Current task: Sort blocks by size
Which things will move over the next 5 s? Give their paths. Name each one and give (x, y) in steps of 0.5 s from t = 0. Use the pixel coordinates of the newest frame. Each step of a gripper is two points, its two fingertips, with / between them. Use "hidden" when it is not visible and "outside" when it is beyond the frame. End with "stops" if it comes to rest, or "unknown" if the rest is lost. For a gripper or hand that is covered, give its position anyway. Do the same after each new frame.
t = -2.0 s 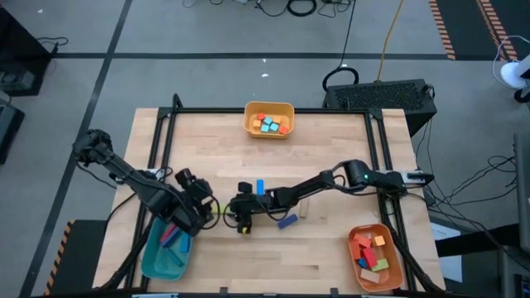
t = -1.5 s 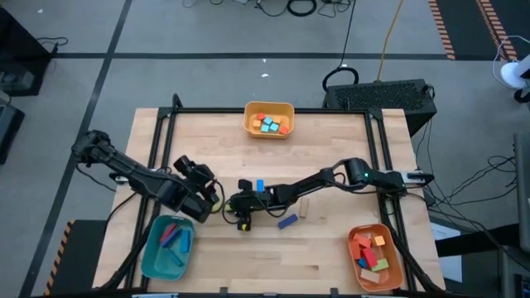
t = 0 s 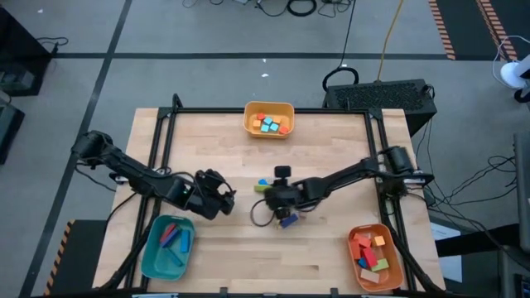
lime green long block: (264, 188) (264, 189) (265, 189) (266, 190) (266, 191) (263, 192) (250, 196) (218, 214) (186, 231) (185, 232) hidden
robot's left gripper: (226, 180)/(236, 190) (240, 179)/(250, 188) (256, 184)/(264, 192) (263, 185)/(269, 193) (267, 191)/(269, 196) (267, 192)/(268, 194) (254, 191)/(255, 194) (222, 203)/(222, 205) (184, 229)/(185, 231) (170, 227)/(171, 230) (172, 233)/(174, 237)
robot's right gripper: (270, 190)/(270, 186) (273, 193)/(274, 189) (274, 193)/(274, 188) (273, 192)/(274, 188) (273, 193)/(274, 188) (273, 193)/(274, 188) (272, 191)/(275, 179) (274, 191)/(277, 178) stops

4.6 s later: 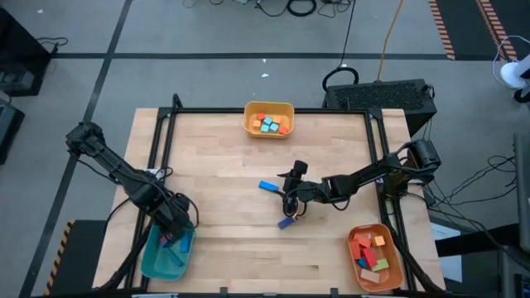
robot's left gripper: (169, 227)/(171, 230) (174, 233)/(176, 238) (174, 232)/(178, 240) (170, 239)/(175, 248) (171, 238)/(177, 246) (193, 224)/(196, 233) (211, 192)/(215, 202) (223, 165)/(229, 174) (231, 158)/(238, 166) (238, 160)/(245, 168) (241, 161)/(248, 169)
robot's right gripper: (274, 189)/(277, 176) (273, 184)/(278, 172) (271, 187)/(276, 176) (269, 190)/(273, 179) (268, 195)/(271, 183) (268, 195)/(272, 183) (269, 199)/(272, 187) (268, 198)/(270, 190) (269, 197)/(270, 192) stops

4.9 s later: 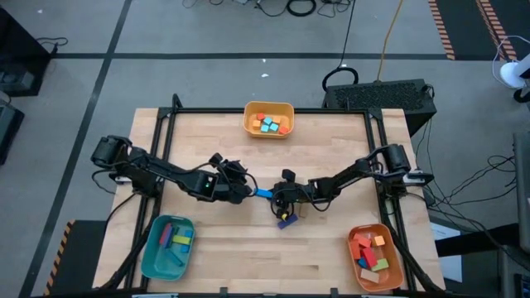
bright blue long block: (263, 193) (266, 192) (272, 193) (279, 187) (277, 185) (277, 186) (276, 191) (275, 191) (275, 188) (269, 193) (249, 201)
robot's left gripper: (240, 160)/(248, 168) (242, 162)/(249, 170) (250, 169)/(254, 179) (257, 175)/(260, 185) (264, 180)/(266, 190) (268, 179)/(270, 190) (273, 185)/(273, 196) (273, 187)/(273, 194) (273, 186)/(273, 192) (267, 189)/(268, 196) (247, 199)/(247, 206)
robot's right gripper: (272, 197)/(273, 192) (275, 197)/(276, 192) (280, 195)/(280, 190) (285, 190)/(286, 185) (284, 188)/(284, 183) (283, 188)/(284, 183) (282, 194)/(281, 189) (281, 195)/(280, 190) (282, 190)/(283, 181) (293, 187)/(294, 178) (294, 190)/(294, 182)

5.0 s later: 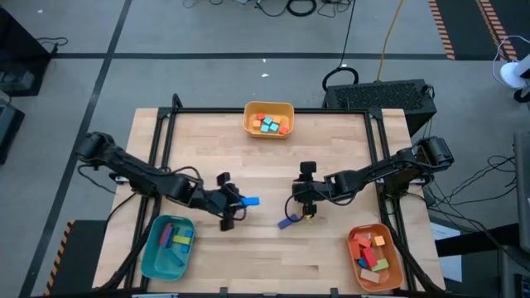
bright blue long block: (249, 201) (213, 219) (191, 231) (183, 233) (181, 233) hidden hidden hidden hidden hidden (176, 233)
robot's left gripper: (247, 199)/(247, 206) (209, 218)/(209, 225) (187, 229)/(186, 235) (178, 225)/(177, 232) (180, 222)/(179, 231) (180, 221)/(180, 232) (181, 222)/(180, 233) (182, 228)/(182, 239) (191, 218)/(192, 229) (213, 198)/(215, 209) (225, 186)/(228, 197)
robot's right gripper: (294, 190)/(294, 182) (294, 189)/(294, 181) (294, 189)/(294, 181) (293, 190)/(294, 181) (293, 190)/(294, 181) (294, 197)/(293, 188) (305, 206)/(301, 198) (311, 205)/(304, 200) (306, 206)/(299, 202) (304, 205)/(301, 203) (296, 196)/(295, 194)

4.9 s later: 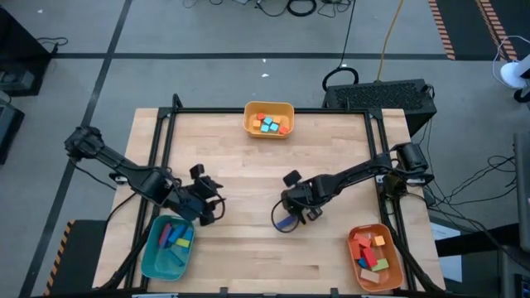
natural wood long block: hidden (267, 198) (267, 194) (265, 193) (262, 194) (260, 196) (260, 196) (261, 195) (261, 194) (262, 192) (256, 193)
robot's left gripper: (223, 187)/(226, 198) (240, 188)/(242, 199) (252, 186)/(255, 197) (253, 187)/(255, 199) (255, 188)/(257, 199) (259, 193)/(260, 202) (260, 193)/(261, 202) (261, 193)/(261, 201) (262, 195)/(263, 199) (261, 189)/(262, 193) (260, 187)/(261, 191)
robot's right gripper: (297, 198)/(295, 196) (275, 197)/(274, 195) (268, 191)/(268, 189) (264, 191)/(264, 188) (262, 192)/(262, 189) (260, 196)/(260, 194) (262, 196)/(262, 194) (263, 196)/(263, 193) (264, 196)/(264, 193) (266, 191)/(267, 185) (282, 183)/(283, 178)

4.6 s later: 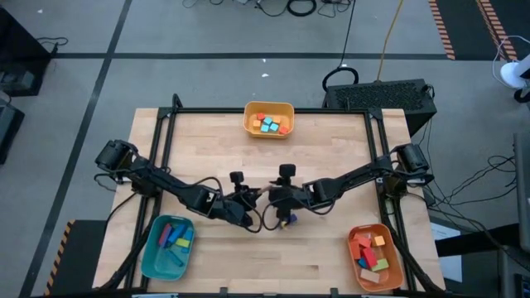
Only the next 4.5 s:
natural wood long block: (262, 191) (255, 193) (249, 195) (237, 208) hidden hidden hidden (179, 262) stops
robot's left gripper: (261, 189)/(262, 193) (259, 186)/(260, 190) (249, 190)/(250, 193) (235, 206)/(235, 210) (211, 226)/(210, 230) (186, 235)/(186, 239) (175, 247)/(175, 252) (180, 240)/(180, 246) (202, 217)/(202, 223) (224, 199)/(225, 205)
robot's right gripper: (269, 189)/(270, 183) (285, 184)/(286, 178) (289, 185)/(290, 179) (288, 185)/(290, 179) (285, 185)/(287, 179) (286, 188)/(287, 183) (286, 191)/(287, 185) (286, 194)/(286, 188) (282, 204)/(281, 197) (292, 213)/(290, 206)

